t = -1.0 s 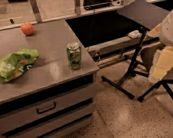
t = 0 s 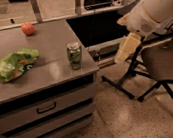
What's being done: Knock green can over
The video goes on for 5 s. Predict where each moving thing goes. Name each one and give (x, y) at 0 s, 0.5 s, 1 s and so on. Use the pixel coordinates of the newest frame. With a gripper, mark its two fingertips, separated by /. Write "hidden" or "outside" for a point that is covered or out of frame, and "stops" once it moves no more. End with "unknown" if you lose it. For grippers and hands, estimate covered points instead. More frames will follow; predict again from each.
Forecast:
green soda can: (74, 56) (74, 56) (74, 56) (74, 56) (74, 56) (75, 49) (77, 41) (75, 45) (74, 50) (72, 53) (69, 56)
robot gripper: (118, 62)/(118, 22) (95, 60)/(97, 24) (78, 62)/(81, 31) (73, 64)/(76, 38) (69, 60)/(71, 47) (70, 53)/(72, 40) (71, 45)/(72, 33) (70, 50)/(72, 38) (69, 55)/(71, 43) (69, 59)/(70, 40) (69, 62)/(69, 38)

